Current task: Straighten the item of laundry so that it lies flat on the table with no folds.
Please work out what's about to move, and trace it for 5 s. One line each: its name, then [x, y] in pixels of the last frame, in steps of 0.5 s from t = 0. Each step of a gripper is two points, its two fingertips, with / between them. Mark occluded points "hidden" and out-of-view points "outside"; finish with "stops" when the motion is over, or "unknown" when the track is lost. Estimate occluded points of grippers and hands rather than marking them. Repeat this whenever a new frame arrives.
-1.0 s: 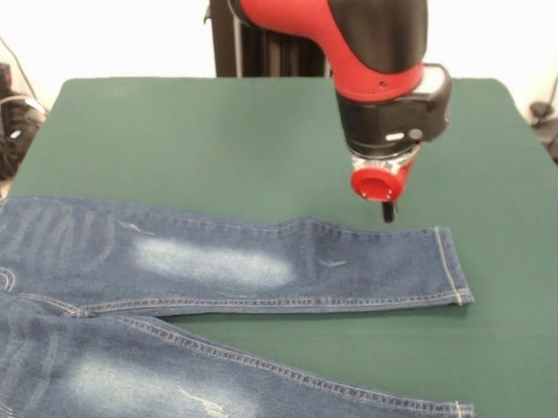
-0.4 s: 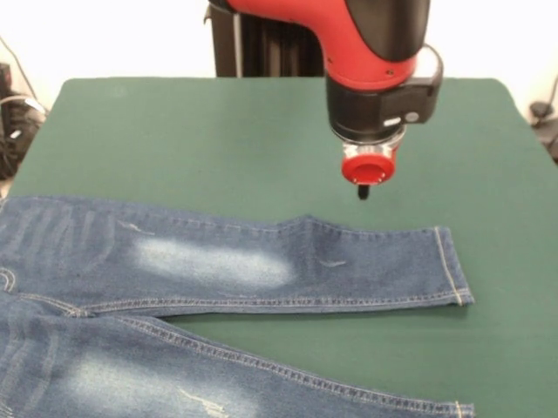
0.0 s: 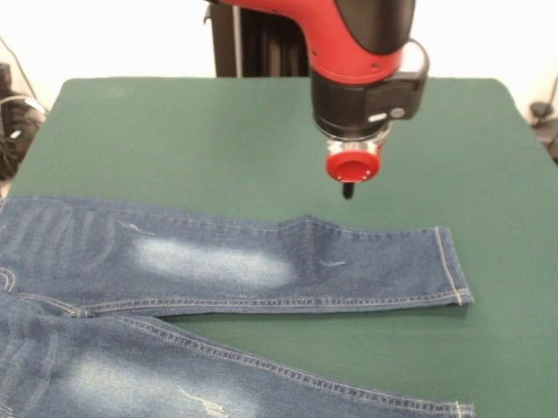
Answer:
gripper: [348, 193]/[348, 193] [315, 200]/[315, 200] [316, 218]/[316, 218] [332, 253]/[332, 253] [360, 275]/[360, 275] [418, 288]/[418, 288] [509, 299]/[509, 299] [516, 296]/[516, 296] [504, 279]/[504, 279] [496, 259]/[496, 259] [460, 270]/[460, 270]

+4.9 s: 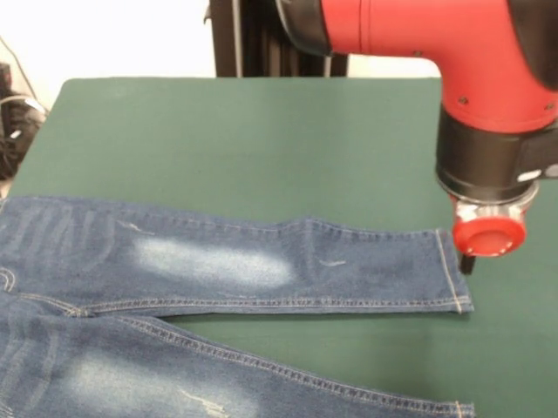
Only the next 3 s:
gripper: [469, 267]/[469, 267] [426, 278]/[426, 278] [404, 276]/[404, 276] [438, 261]/[438, 261] [440, 265]/[440, 265] [440, 274]/[443, 269] [440, 279]/[446, 266]

